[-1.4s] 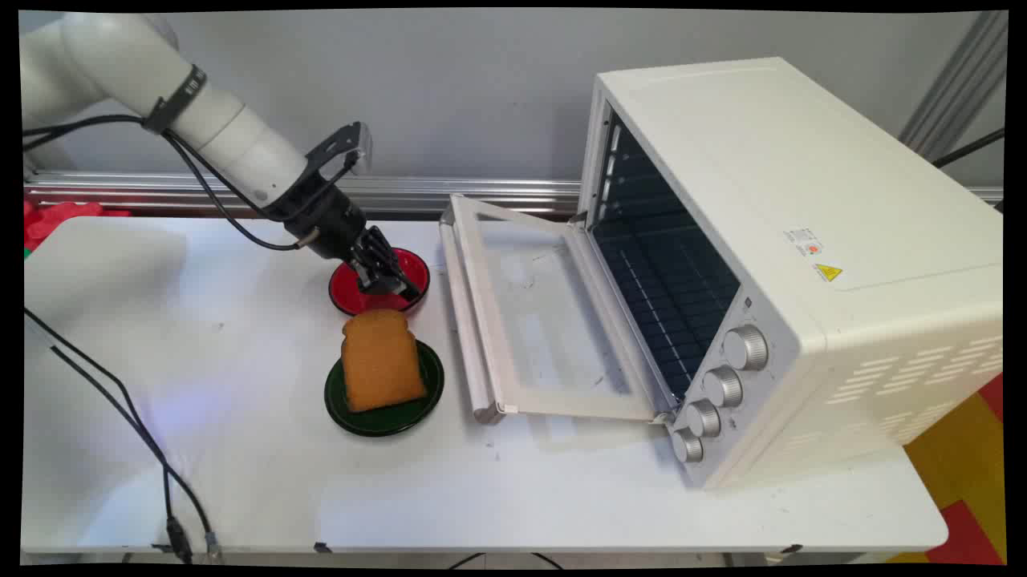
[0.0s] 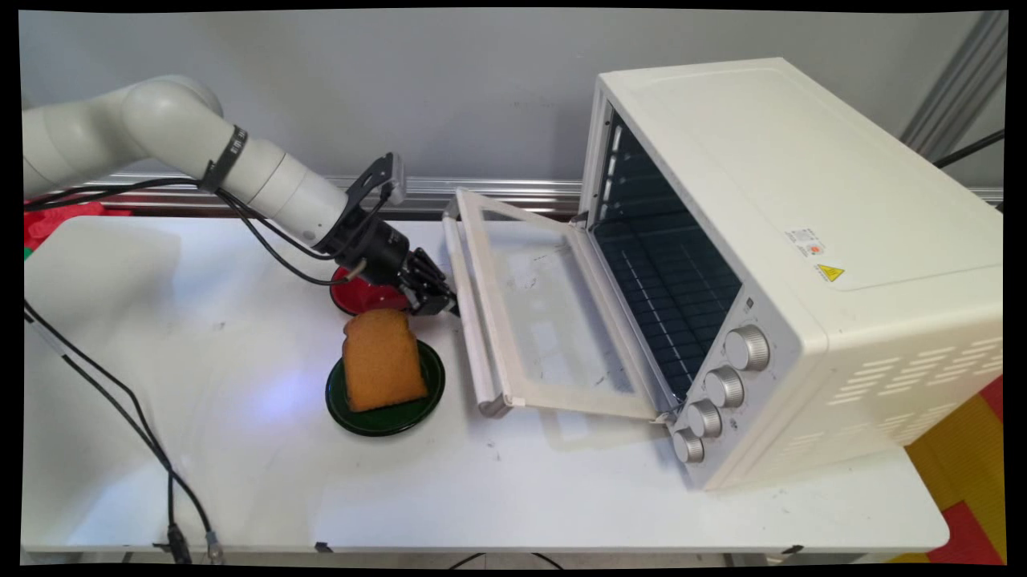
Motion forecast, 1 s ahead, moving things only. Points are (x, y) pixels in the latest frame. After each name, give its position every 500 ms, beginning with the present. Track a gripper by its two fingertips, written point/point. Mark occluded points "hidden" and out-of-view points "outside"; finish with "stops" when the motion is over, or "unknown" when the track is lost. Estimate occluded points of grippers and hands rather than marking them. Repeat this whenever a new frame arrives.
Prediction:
white oven door with glass window: (547, 308) (561, 292) (583, 274)
black robot gripper: (464, 309)/(459, 317) (483, 281)/(478, 288) (530, 242)/(523, 252)

